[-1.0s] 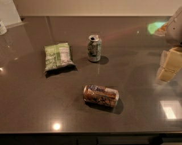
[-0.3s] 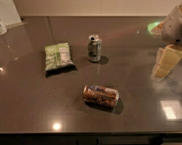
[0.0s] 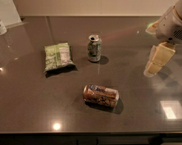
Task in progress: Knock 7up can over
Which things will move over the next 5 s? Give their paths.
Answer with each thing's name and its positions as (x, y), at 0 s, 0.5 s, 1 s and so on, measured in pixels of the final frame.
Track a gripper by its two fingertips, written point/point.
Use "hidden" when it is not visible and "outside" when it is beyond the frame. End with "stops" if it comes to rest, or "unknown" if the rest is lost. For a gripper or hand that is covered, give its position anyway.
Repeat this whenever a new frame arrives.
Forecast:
silver and green 7up can: (94, 48) (94, 48) (94, 48) (94, 48) (94, 48) (94, 48) (94, 48) (94, 48) (94, 48) (94, 47) (97, 46)
robot gripper: (147, 75)/(146, 31) (136, 69)/(138, 30) (123, 62)/(127, 27) (113, 60)/(118, 29) (106, 59)/(112, 30) (101, 58)/(107, 32) (97, 58)/(103, 33) (94, 57)/(100, 35) (91, 56)/(95, 37) (90, 52)/(93, 39) (93, 50)/(95, 39)

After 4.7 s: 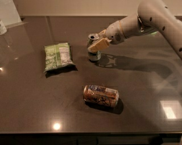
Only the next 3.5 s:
silver and green 7up can: (94, 47) (99, 45) (103, 44) (110, 46) (114, 49) (114, 53) (113, 56) (108, 59)
robot gripper: (89, 50)/(92, 40) (94, 49)/(96, 39) (99, 48)/(100, 37) (107, 52)/(108, 40) (111, 56)/(111, 45) (111, 60)/(112, 49) (111, 63)/(111, 52) (112, 69)/(109, 48)

